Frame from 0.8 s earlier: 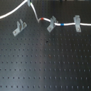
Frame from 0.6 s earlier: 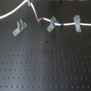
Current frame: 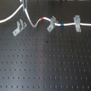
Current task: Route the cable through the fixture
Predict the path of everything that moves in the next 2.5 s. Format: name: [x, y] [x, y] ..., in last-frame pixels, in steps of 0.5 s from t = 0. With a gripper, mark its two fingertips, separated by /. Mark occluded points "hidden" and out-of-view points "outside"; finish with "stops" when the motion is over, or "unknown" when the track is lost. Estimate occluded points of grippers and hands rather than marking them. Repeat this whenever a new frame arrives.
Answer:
white cable with colored bands: [39, 20] [38, 22] stops
robot gripper: [24, 11]/[26, 10] [19, 18]/[22, 17] [17, 18]/[19, 17] [17, 18]/[19, 17] [17, 18]/[20, 17] [17, 19]/[20, 18]

